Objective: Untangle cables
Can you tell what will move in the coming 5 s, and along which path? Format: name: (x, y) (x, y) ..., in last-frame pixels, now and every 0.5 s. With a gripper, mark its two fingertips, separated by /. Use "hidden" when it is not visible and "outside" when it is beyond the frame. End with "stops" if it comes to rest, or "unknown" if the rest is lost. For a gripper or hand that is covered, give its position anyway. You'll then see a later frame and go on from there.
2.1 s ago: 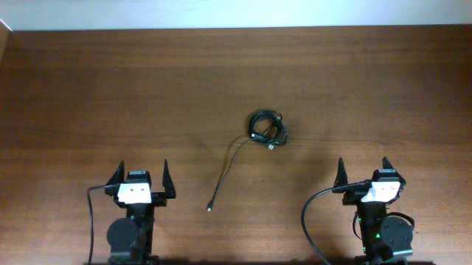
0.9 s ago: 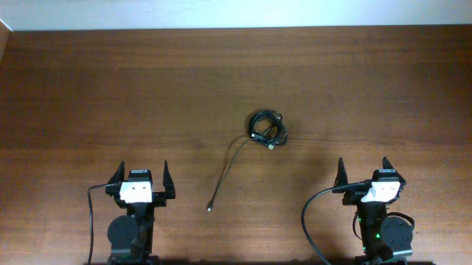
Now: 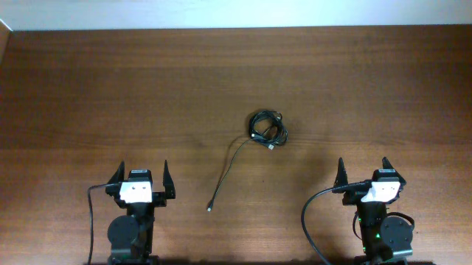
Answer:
robot's left gripper: (125, 163)/(164, 162) (125, 163)/(164, 162) (125, 163)/(164, 162) (125, 163)/(164, 162) (125, 163)/(164, 162) (125, 163)/(164, 162) (125, 163)/(164, 162) (125, 163)/(164, 162) (125, 163)/(164, 162) (125, 162)/(165, 161) (98, 170)/(151, 174)

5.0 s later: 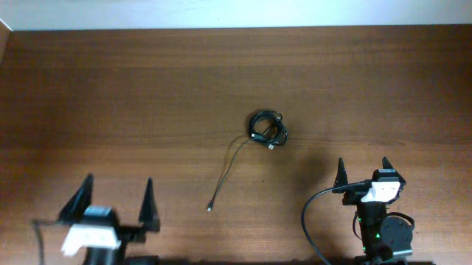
tangled black cables: (263, 134) (263, 134) (263, 134) (263, 134) (263, 134) (263, 135) (264, 136) (264, 138) (249, 141) (238, 142) (243, 140)
robot's left gripper: (98, 170)/(151, 174) (92, 164)/(151, 176) (179, 109)/(179, 109) (215, 110)/(215, 110) (224, 127)/(239, 127) (242, 123)/(256, 125) (233, 122)/(247, 122) (249, 126)/(258, 127) (230, 143)/(230, 143) (234, 126)/(234, 126) (236, 127)/(236, 127)
robot's right gripper: (343, 159)/(383, 159) (343, 159)/(383, 159) (343, 159)/(384, 159) (343, 159)/(384, 159) (343, 159)/(384, 159) (343, 159)/(384, 159) (343, 159)/(384, 159) (343, 159)/(384, 159) (343, 159)/(384, 159) (343, 159)/(384, 159) (322, 166)/(357, 156)

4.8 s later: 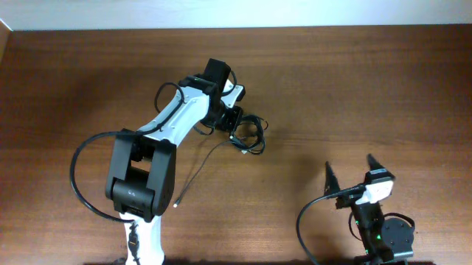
robot's left gripper: (235, 127)/(235, 127) (236, 127)/(236, 127) (236, 125)/(236, 125) (234, 127)/(234, 127) (234, 127)/(234, 127) (234, 127)/(234, 127) (235, 127)/(235, 127) (234, 126)/(234, 126) (234, 126)/(234, 126) (236, 128)/(236, 128) (223, 124)/(227, 124)
robot's right gripper: (329, 163)/(367, 156) (338, 157)/(376, 145) (300, 126)/(320, 121) (279, 133)/(297, 139) (261, 137)/(275, 141) (262, 136)/(274, 140) (266, 137)/(278, 141) (265, 136)/(275, 137) (271, 140)/(272, 140) (302, 158)/(308, 159) (276, 143)/(293, 148)

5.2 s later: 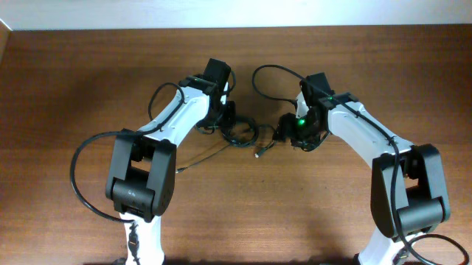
tangled black cables: (242, 135) (243, 136) (247, 136) (247, 135) (251, 136) (255, 136) (261, 134) (269, 131) (267, 137) (262, 146) (261, 149)
robot's left gripper: (220, 124)/(230, 124) (222, 125)/(225, 124) (221, 127)/(238, 125) (229, 128)/(233, 128) (221, 129)/(221, 129) (218, 129)/(218, 129) (206, 129)/(207, 129) (195, 132)/(221, 121) (205, 129)/(231, 121) (206, 128)/(232, 121) (225, 127)/(248, 124)
robot's right gripper: (274, 138)/(291, 143) (275, 138)/(284, 139) (280, 140)/(282, 140) (279, 141)/(280, 141) (282, 142)/(282, 142) (309, 142)/(310, 142) (318, 133)/(318, 133) (286, 123)/(313, 123) (275, 118)/(290, 118) (252, 152)/(258, 152) (295, 131)/(308, 136)

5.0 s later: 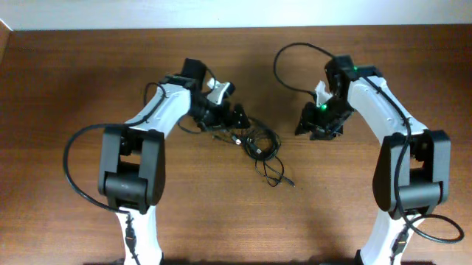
tangled black cables: (261, 149) (262, 150) (264, 152) (251, 145) (248, 142) (245, 139) (241, 144) (238, 150) (235, 148) (233, 142) (226, 130)
robot's left gripper: (227, 128)/(249, 125) (247, 132)/(257, 135) (251, 137)/(251, 137) (247, 132)/(247, 132) (233, 123)/(233, 123) (210, 125)/(232, 124) (204, 125)/(230, 124) (217, 120)/(238, 123) (245, 143)/(262, 154) (246, 143)/(246, 143) (225, 117)/(225, 117)
robot's right gripper: (296, 133)/(309, 138) (296, 148)/(308, 152) (296, 147)/(308, 151) (278, 135)/(287, 137) (263, 141)/(273, 140) (251, 146)/(257, 146) (220, 163)/(230, 163) (275, 134)/(289, 139) (296, 146)/(318, 155) (296, 146)/(316, 155) (262, 137)/(266, 140)

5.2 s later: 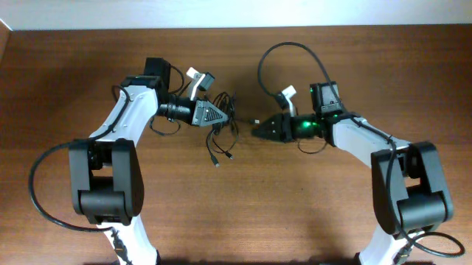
tangled black cables: (223, 125) (230, 129) (237, 132) (255, 140) (241, 137) (233, 135) (235, 135) (235, 134) (236, 134) (240, 134) (244, 135)
robot's left gripper: (226, 117)/(226, 117) (231, 121)/(231, 121) (234, 122)/(234, 122) (220, 131)/(220, 131) (181, 130)/(206, 124) (198, 127)/(212, 124) (206, 125)/(206, 125) stops
robot's right gripper: (253, 132)/(257, 134) (235, 122)/(238, 123) (255, 131)/(255, 131) (289, 153)/(290, 153) (301, 153)/(321, 161) (264, 135)/(281, 142) (254, 136)/(269, 139) (259, 127)/(275, 131) (268, 132)/(268, 132) (268, 133)/(269, 133) (292, 140)/(295, 141)

